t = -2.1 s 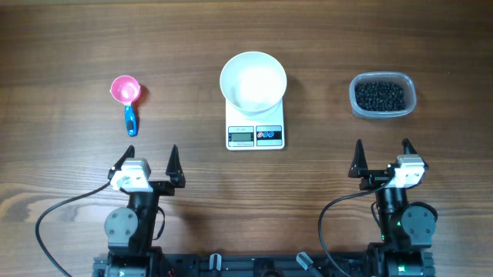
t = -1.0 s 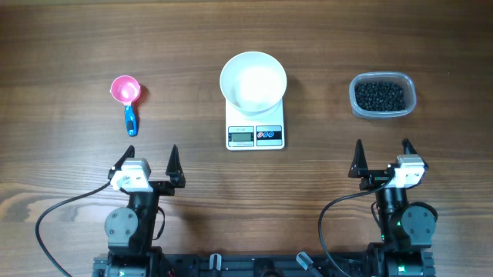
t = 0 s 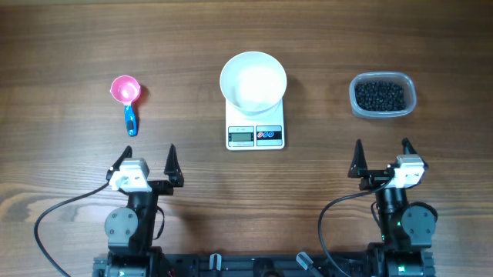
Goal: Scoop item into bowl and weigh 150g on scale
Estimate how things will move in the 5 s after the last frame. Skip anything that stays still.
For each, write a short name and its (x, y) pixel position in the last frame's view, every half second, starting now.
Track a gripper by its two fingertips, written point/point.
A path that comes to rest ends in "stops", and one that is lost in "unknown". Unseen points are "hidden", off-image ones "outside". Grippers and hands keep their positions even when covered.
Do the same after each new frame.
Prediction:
pink scoop with blue handle: (127, 100) (127, 100) (127, 100) (127, 100) (127, 100) (127, 100) (127, 100) (127, 100) (127, 100) (126, 84) (122, 43)
robot's left gripper: (131, 147)/(172, 147) (130, 146)/(171, 145) (130, 145)/(171, 145) (128, 143)/(170, 143) (120, 135)/(164, 134) (119, 107)/(165, 107) (118, 55)/(158, 51) (96, 67)/(122, 55) (100, 87)/(118, 78) (127, 87)/(135, 84) (112, 50)/(112, 50)
robot's right gripper: (359, 141)/(402, 139) (355, 142)/(398, 139) (349, 145)/(391, 138) (342, 148)/(383, 137) (340, 148)/(383, 132) (333, 125)/(373, 106) (329, 96)/(365, 82) (324, 89)/(357, 80) (321, 91)/(350, 88) (323, 91)/(347, 90) (326, 69)/(339, 70)

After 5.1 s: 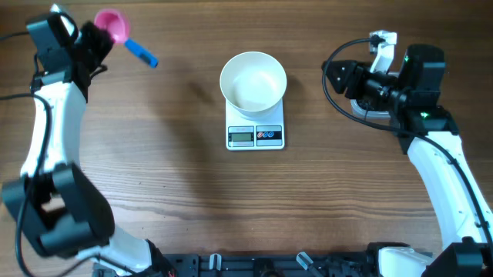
pink scoop with blue handle: (122, 35) (197, 32) (230, 44) (242, 51) (255, 57) (257, 58) (278, 52) (304, 46) (330, 42) (348, 50) (350, 52)
robot's left gripper: (110, 34)/(110, 34) (200, 42)/(200, 41) (221, 55)/(221, 55) (228, 58)/(228, 58) (243, 63)/(243, 63) (244, 63)/(244, 63) (240, 69)/(248, 57) (224, 57)/(239, 44) (242, 67)/(242, 67) (267, 129)/(267, 129) (267, 136)/(267, 136)
robot's right gripper: (323, 65)/(336, 66) (278, 64)/(290, 62) (260, 68)/(273, 65) (256, 74)/(269, 73) (259, 71)/(269, 70) (265, 69)/(269, 69) (270, 69)/(271, 69) (309, 64)/(310, 65) (338, 47)/(339, 47) (354, 54)/(356, 55) (354, 57)/(355, 57)

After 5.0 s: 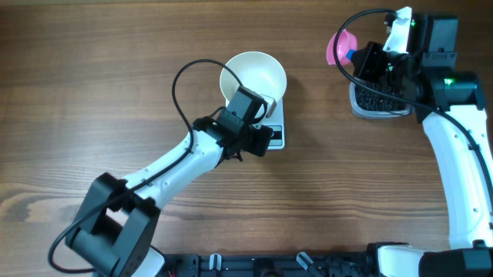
robot's left gripper: (267, 136)/(267, 136) (262, 133)/(262, 133) (263, 134)/(263, 134) (262, 132)/(262, 132) (261, 134)/(261, 134) (263, 136)/(263, 136) (260, 131)/(260, 131) (230, 126)/(230, 126) (219, 132)/(219, 132) (210, 117)/(210, 117) (198, 120)/(198, 120)

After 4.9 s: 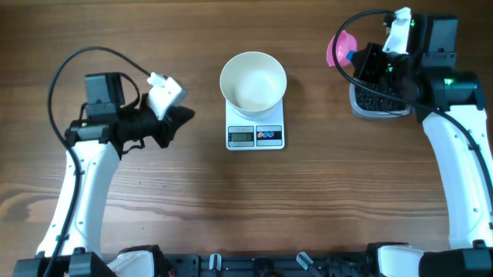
pink scoop with blue handle: (350, 53) (350, 52) (350, 52) (350, 52) (350, 52) (350, 54) (350, 67) (353, 76) (415, 68) (420, 82) (412, 72)
robot's left gripper: (193, 112)/(193, 112) (199, 126)/(199, 126) (212, 131)/(212, 131) (202, 117)/(221, 147) stops
robot's right gripper: (354, 58)/(356, 58) (354, 57)/(356, 58) (355, 57)/(356, 57) (355, 57)/(356, 57) (355, 57)/(356, 57) (355, 56)/(356, 56) (353, 72)/(355, 72) (355, 80)/(357, 80) (421, 71)/(423, 72) (422, 77)/(424, 77) (413, 71)/(414, 71)

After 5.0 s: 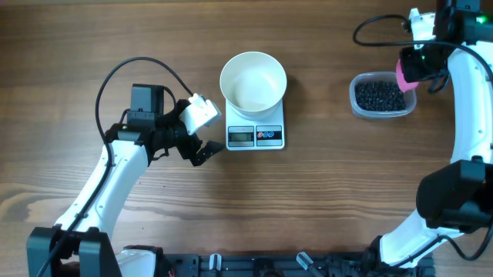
pink scoop with blue handle: (412, 72) (402, 84) (391, 92) (393, 92) (396, 92) (389, 86) (342, 73) (283, 65) (272, 65) (266, 61) (266, 60)
robot's right gripper: (413, 71)/(414, 71) (404, 84)/(406, 84) (386, 97)/(387, 97) (385, 96)/(386, 96) (414, 96)/(415, 96) (412, 90)/(412, 90) (347, 77)/(348, 78) (288, 71)/(289, 71) (273, 74)/(274, 73) (270, 72)/(271, 71) (264, 71)/(265, 70)

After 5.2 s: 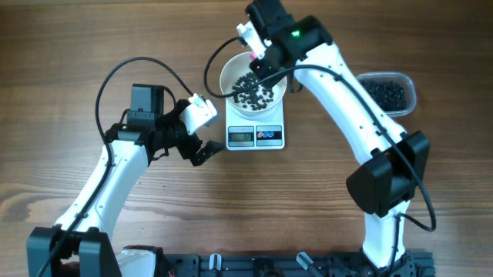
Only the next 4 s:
pink scoop with blue handle: (266, 59) (277, 52) (325, 56) (405, 78) (393, 94) (383, 94) (389, 96) (403, 99) (364, 70)
robot's right gripper: (271, 67)/(272, 66) (272, 62)/(273, 62) (350, 54)/(352, 54) (408, 83)/(410, 83) (392, 99)/(394, 99) (376, 99)/(377, 99) (387, 101)/(389, 102) (414, 105)/(415, 105) (376, 75)/(376, 75)

